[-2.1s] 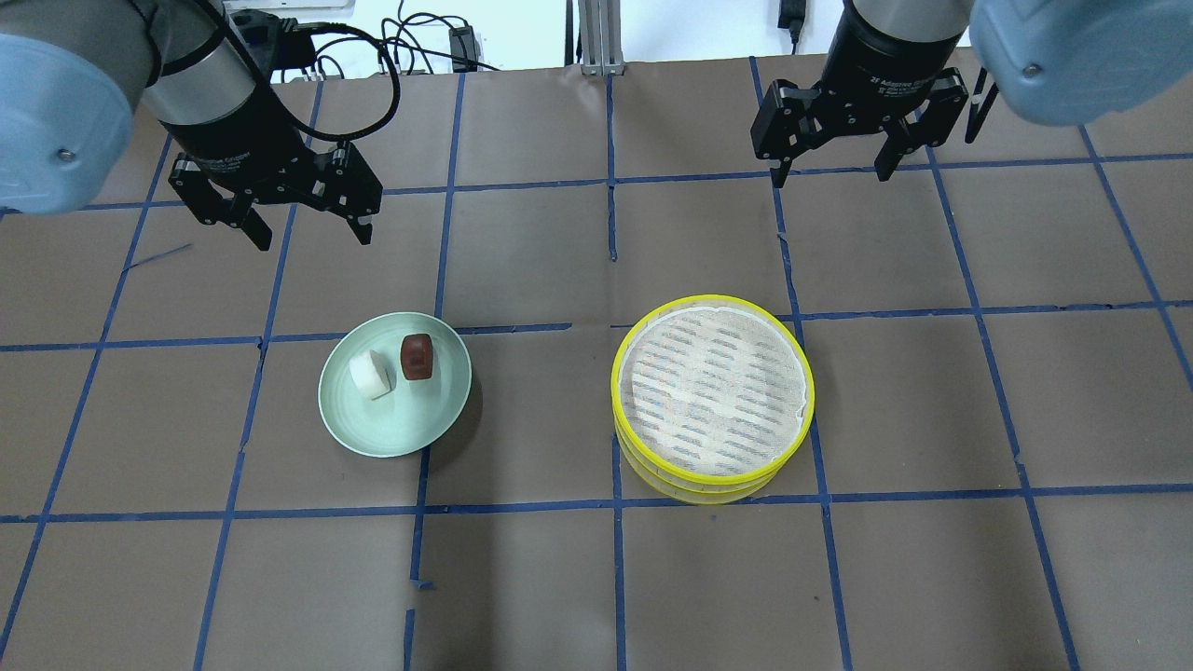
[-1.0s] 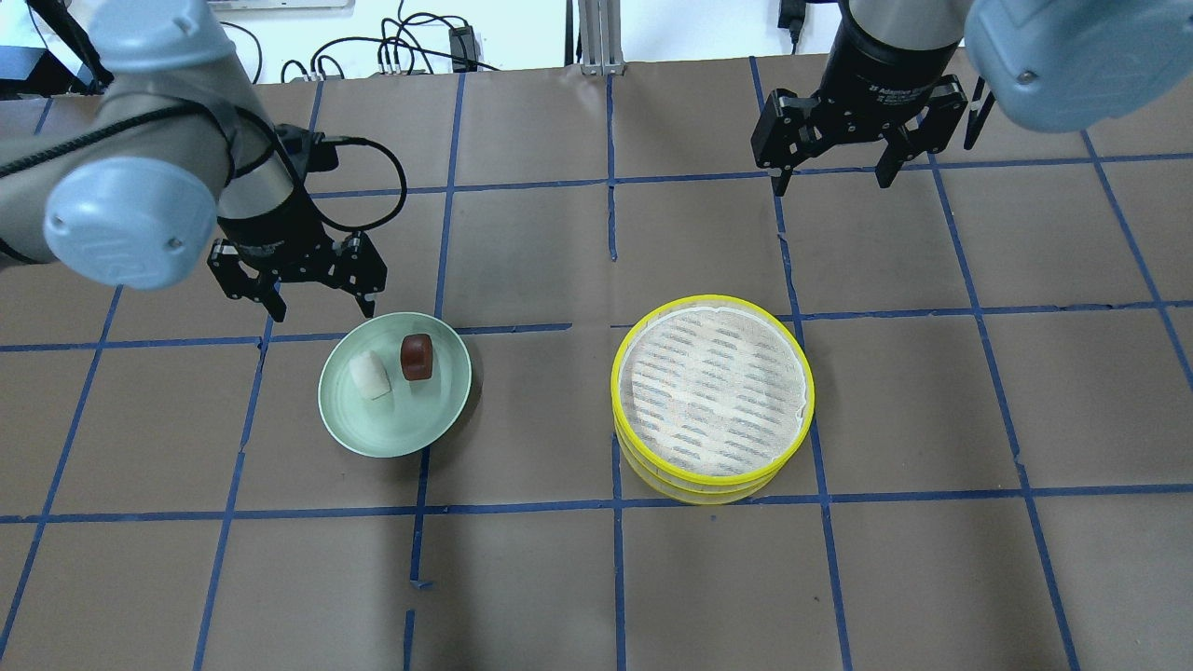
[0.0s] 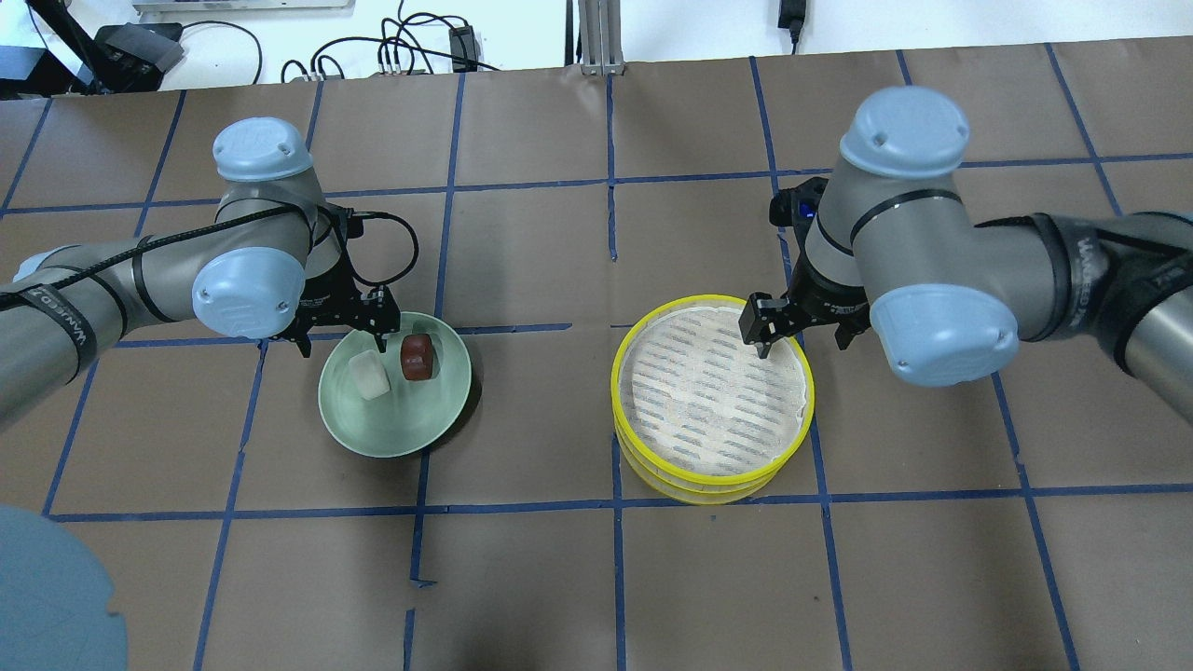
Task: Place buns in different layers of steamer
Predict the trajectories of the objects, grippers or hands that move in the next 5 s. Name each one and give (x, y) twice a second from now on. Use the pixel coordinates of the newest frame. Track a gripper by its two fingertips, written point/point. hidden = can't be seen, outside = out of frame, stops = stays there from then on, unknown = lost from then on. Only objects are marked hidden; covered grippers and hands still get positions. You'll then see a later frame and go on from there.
white bun: (369, 375) (368, 376) (363, 355) (406, 325) (501, 303) (678, 320) (670, 340) (670, 343) (669, 343) hidden hidden
yellow-rimmed steamer tier: (712, 393) (711, 392) (711, 381) (765, 358) (875, 328) (944, 331) (945, 332) (925, 329) (879, 329) (786, 340) (713, 353)
robot's left gripper: (312, 353)/(381, 348) (326, 363)/(379, 357) (364, 359)/(369, 358) (339, 295)/(342, 294) (464, 284)/(468, 283) (664, 307)/(671, 303) (657, 332)/(708, 302) (510, 285)/(582, 271) (397, 317)/(466, 309) (386, 343)/(454, 336) (390, 354)/(455, 347)
robot's right gripper: (764, 346)/(838, 339) (782, 363)/(819, 360) (796, 363)/(803, 362) (828, 333)/(836, 333) (968, 313)/(976, 312) (1040, 320)/(1049, 320) (1041, 321)/(1050, 320) (1018, 316)/(1026, 315) (993, 314)/(1001, 313) (863, 318)/(870, 317) (796, 329)/(803, 328)

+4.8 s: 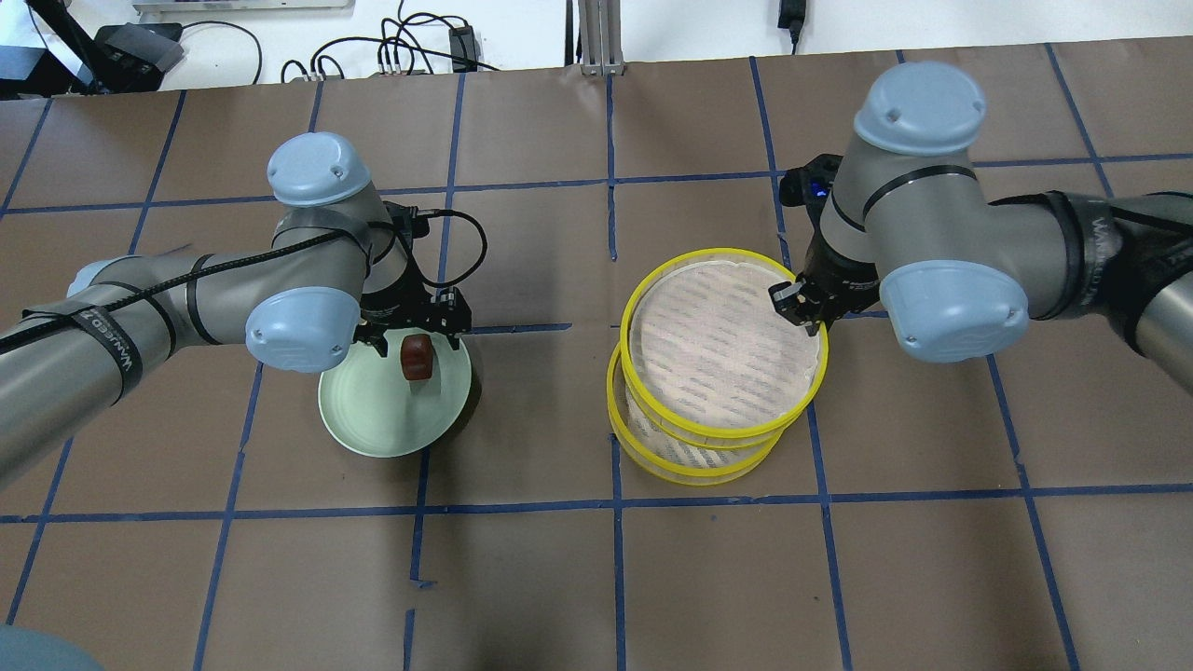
brown bun: (418, 356) (417, 356) (414, 355) (410, 331) (407, 307) (415, 300) (529, 289) (593, 293) (646, 301) (686, 305) (692, 304)
yellow-rimmed steamer tier: (723, 349) (705, 357) (708, 362) (706, 367) (703, 372) stops
robot's left gripper: (389, 351)/(454, 344) (387, 359)/(447, 354) (404, 361)/(415, 360) (405, 318)/(409, 317) (402, 307)/(406, 307) (410, 306)/(414, 305) (523, 291)/(527, 289) (631, 294)/(635, 292) (688, 321)/(722, 290) (562, 275)/(640, 251) (331, 226)/(419, 217)
robot's right gripper: (814, 325)/(821, 324) (793, 334)/(800, 333) (795, 337)/(802, 335) (792, 338)/(800, 337) (790, 346)/(797, 345) (788, 349)/(795, 347) (777, 342)/(817, 332) (801, 260)/(883, 248) (820, 191)/(917, 190) (819, 190)/(918, 190) (785, 181)/(883, 179)

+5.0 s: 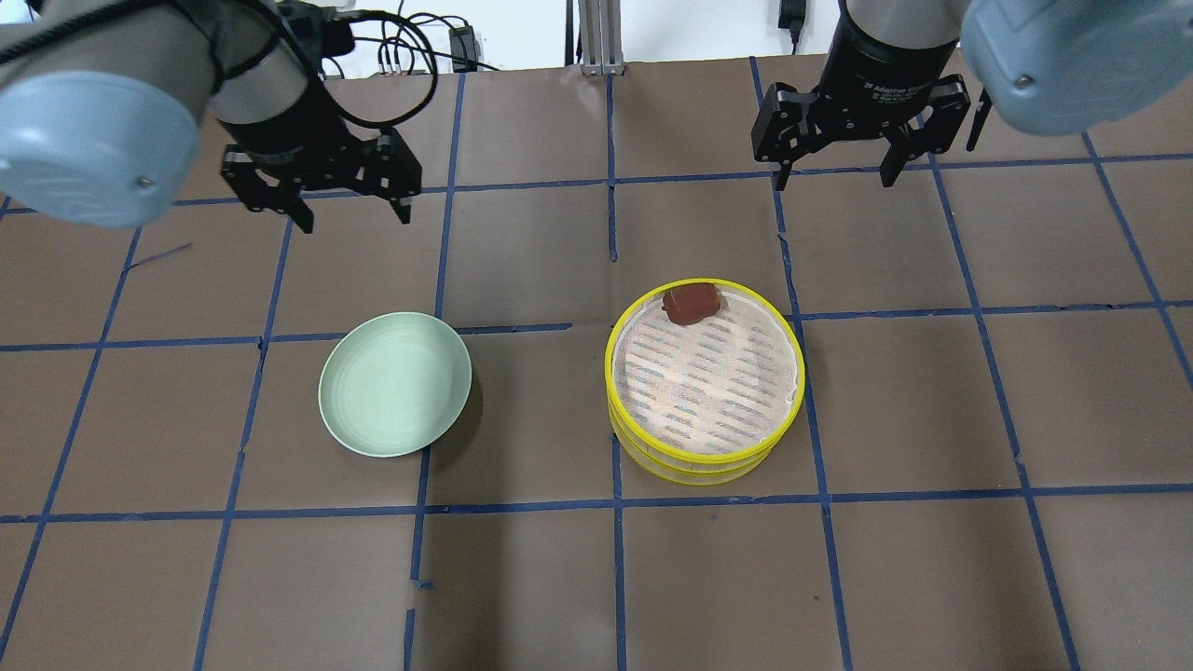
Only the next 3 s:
robot's left gripper: (318, 227)/(406, 217) (239, 231)/(335, 219) (240, 225)/(337, 213) (245, 232)/(341, 220) stops

